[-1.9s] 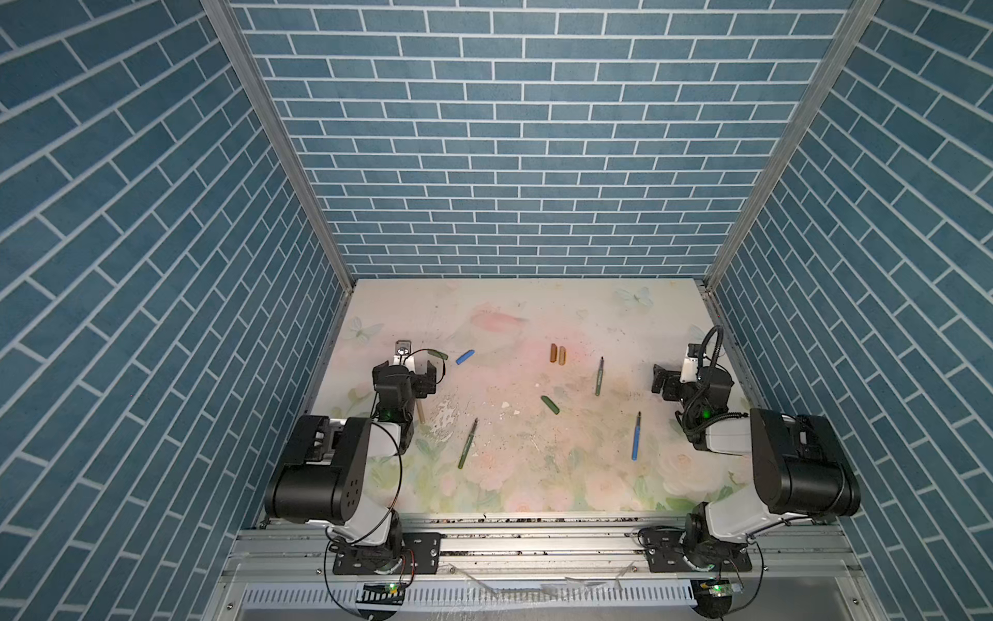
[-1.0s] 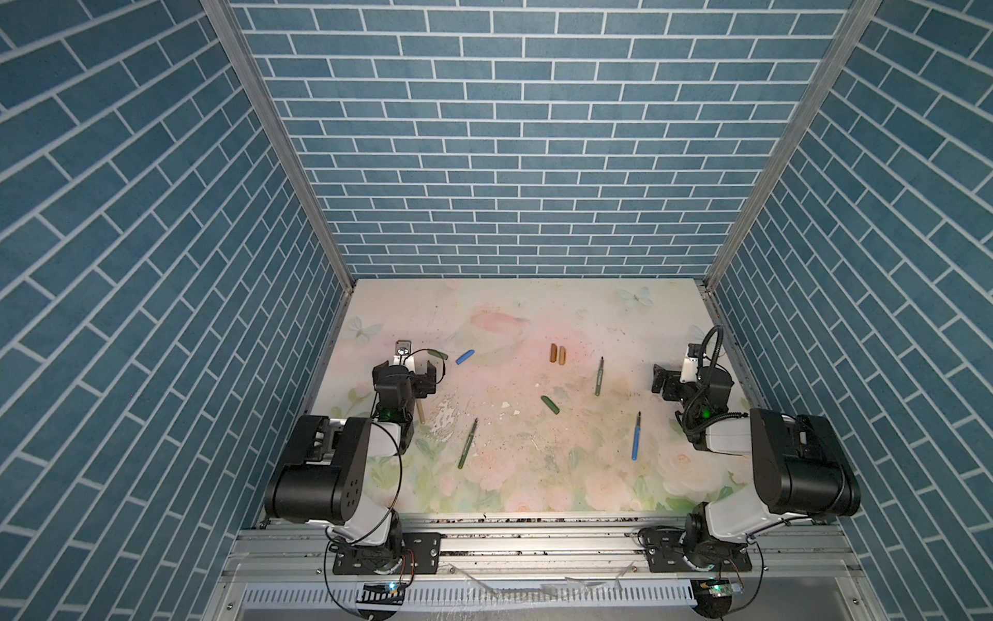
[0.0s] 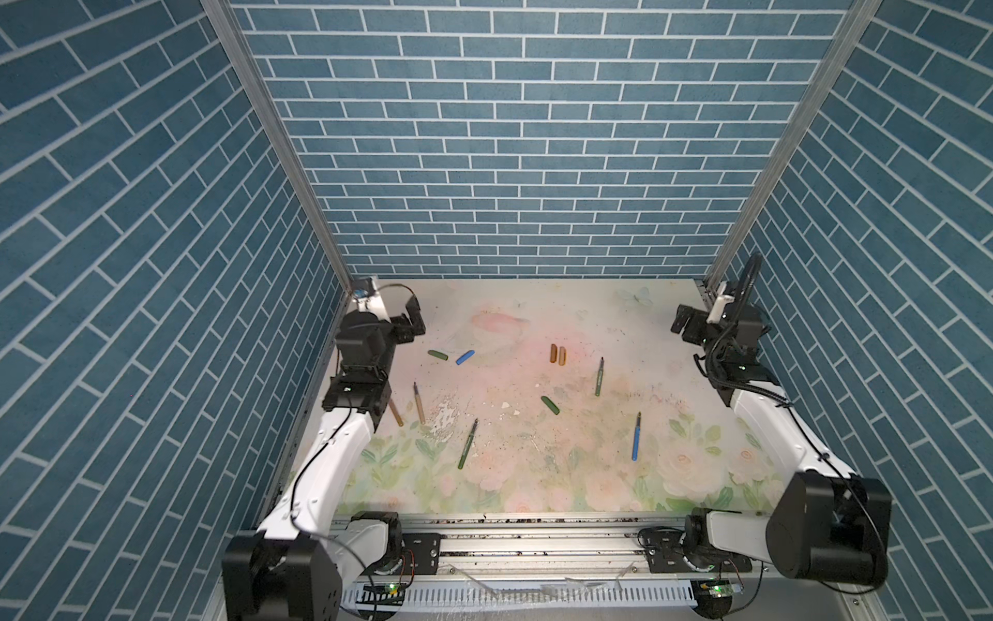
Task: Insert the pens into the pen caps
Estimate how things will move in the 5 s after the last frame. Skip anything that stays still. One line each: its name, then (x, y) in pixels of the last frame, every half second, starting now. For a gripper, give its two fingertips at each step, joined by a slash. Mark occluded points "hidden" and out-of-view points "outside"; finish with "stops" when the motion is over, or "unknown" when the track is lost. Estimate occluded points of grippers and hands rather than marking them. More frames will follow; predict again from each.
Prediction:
green pen: (467, 444) (467, 444) (467, 444) (467, 444) (467, 444) (467, 444) (467, 444) hidden hidden (520, 404) (545, 388)
robot's left gripper: (371, 305)/(414, 298) (366, 336)/(401, 320) (402, 382)/(430, 369) (438, 403)/(462, 397) (457, 432)/(476, 434) (459, 446)/(472, 448) (456, 458)/(466, 459) (462, 456)/(468, 457) (474, 452)/(478, 453) (524, 409)/(528, 411) (539, 403)/(542, 405)
robot's right gripper: (682, 308)/(720, 319) (660, 352)/(670, 358) (650, 378)/(664, 382) (632, 373)/(632, 374) (625, 380)/(625, 380) (624, 381)/(624, 381) (623, 383)/(623, 383) (622, 384)/(622, 384) (618, 384)/(619, 385) (578, 380)/(587, 380) (549, 379)/(558, 378)

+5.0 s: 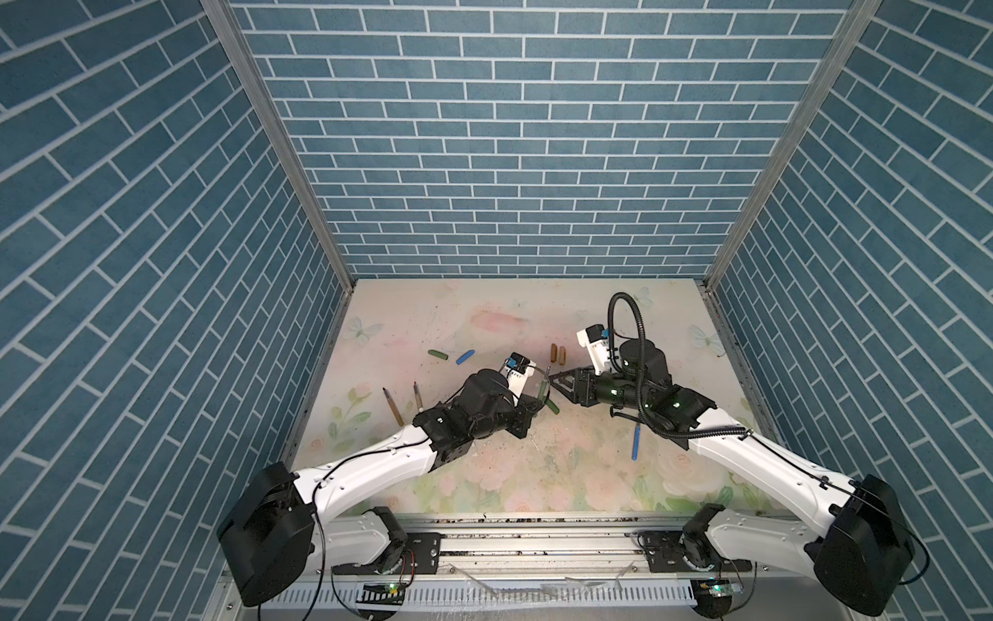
green pen: (545, 388) (546, 388) (548, 387) (548, 389) (547, 388) (541, 390) (519, 395) (498, 399) (489, 402) stops
robot's left gripper: (539, 403)/(542, 405) (543, 400)/(546, 402) (542, 394)/(552, 400) (546, 400)/(550, 403) (542, 400)/(549, 404) (543, 402)/(547, 404) (515, 410)/(518, 412) (503, 410)/(506, 412) (494, 414)/(497, 416) stops
robot's right gripper: (549, 379)/(558, 378) (543, 378)/(546, 378) (543, 378)/(545, 378) (542, 378)/(544, 378) (541, 380)/(543, 379) (540, 382)/(543, 382) (565, 377)/(566, 377) (552, 394)/(558, 392) (546, 394)/(549, 392) (547, 398)/(550, 397) (544, 403)/(549, 400)

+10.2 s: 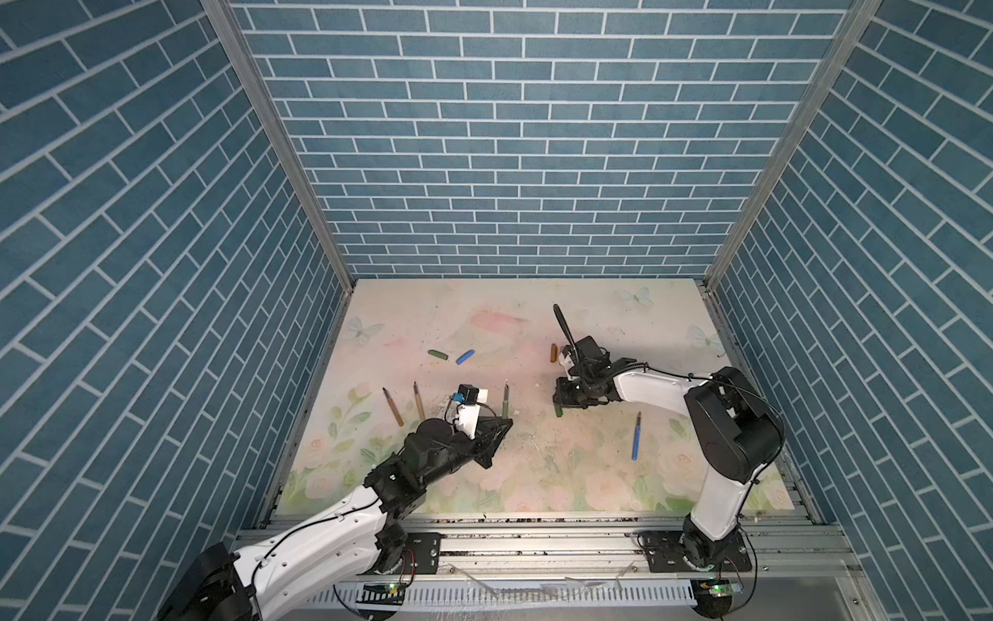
green pen: (506, 407) (506, 407) (506, 407) (506, 407) (506, 403) (517, 393) (539, 384) (548, 381) stops
green pen cap: (559, 407) (560, 406) (560, 407) (559, 408) (560, 405) (568, 378) (570, 344) (560, 335) (556, 336) stops
robot's left gripper: (509, 421)/(512, 422) (509, 421)/(512, 423) (510, 421)/(513, 423) (510, 421)/(513, 423) (510, 421)/(513, 422) (518, 406)/(521, 408) (545, 398)/(548, 400) (551, 396)/(554, 399) stops
robot's right gripper: (555, 400)/(560, 400) (556, 398)/(562, 398) (551, 404)/(559, 403) (551, 405)/(556, 404) (554, 403)/(558, 402) (560, 370)/(564, 369) (570, 338)/(573, 337) (559, 333)/(562, 332) (553, 336)/(556, 335) (552, 340)/(555, 339) (550, 345)/(552, 344)

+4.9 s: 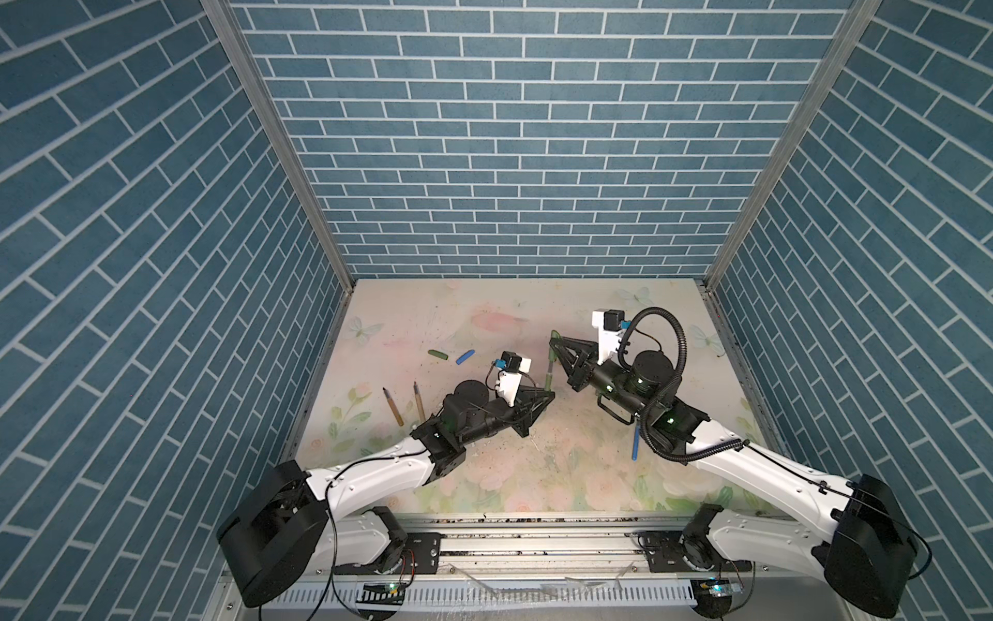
green pen: (549, 374) (548, 371) (553, 359) (555, 367) (555, 366) (558, 351) (558, 340) (551, 337) (536, 346) stops
green pen cap: (554, 340) (549, 349) (557, 339) (558, 348) (557, 351) (559, 335) (561, 320) (553, 315) (535, 323) stops
robot's left gripper: (551, 393)/(554, 395) (551, 388)/(554, 390) (556, 376)/(559, 379) (557, 380)/(559, 383) (555, 377)/(558, 380) (558, 358)/(562, 361) (559, 349)/(562, 351) (556, 344)/(559, 347) (541, 361)/(544, 363) stops
robot's right gripper: (551, 341)/(554, 340) (548, 350)/(550, 348) (550, 350)/(562, 344) (553, 337)/(563, 333) (551, 340)/(554, 338) (553, 323)/(556, 322) (553, 318)/(556, 316) (544, 334)/(556, 329) (539, 343)/(549, 337) (536, 348)/(543, 343) (530, 353)/(538, 347)

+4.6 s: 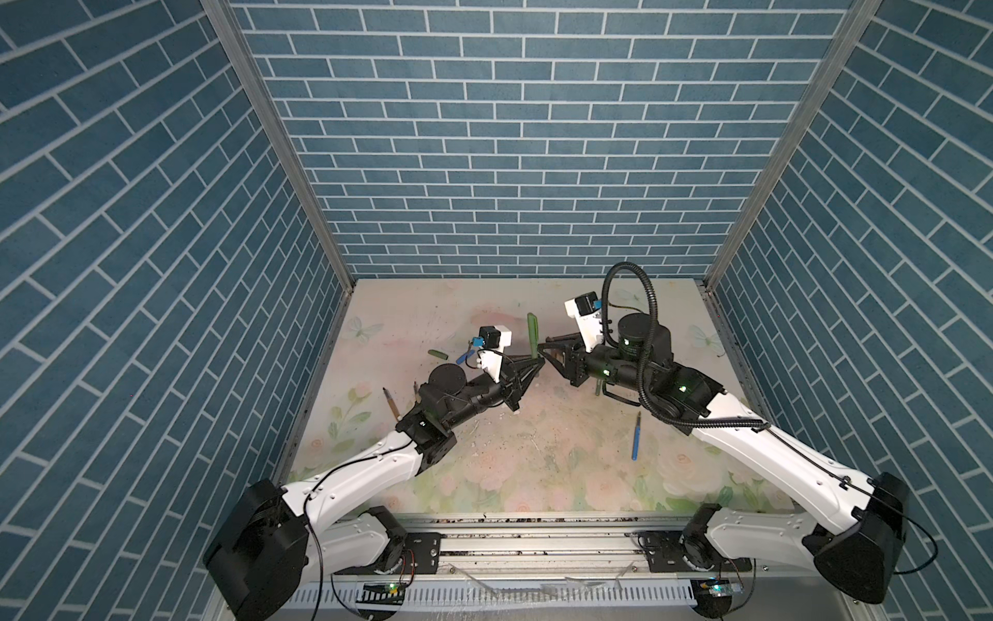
green pen: (534, 348) (534, 346) (534, 344) (593, 295) (617, 343) (625, 355) (629, 353) (608, 344) (582, 337) hidden hidden
green pen cap: (532, 324) (534, 320) (535, 315) (599, 269) hidden hidden hidden hidden hidden hidden hidden
robot's left gripper: (541, 358)/(544, 360) (538, 358)/(541, 360) (527, 357)/(547, 370) (449, 369)/(482, 364) (423, 383)/(461, 372) (429, 391)/(466, 381) (482, 381)/(510, 376) (531, 361)/(561, 363) (494, 359)/(525, 360) stops
robot's right gripper: (538, 347)/(545, 343) (527, 354)/(535, 349) (526, 346)/(528, 345) (590, 291)/(593, 291) (620, 347)/(623, 347) (613, 351)/(627, 351) (617, 354)/(632, 356) (609, 330)/(623, 336) (521, 332)/(534, 337) (510, 332)/(524, 339) (510, 347)/(523, 353)

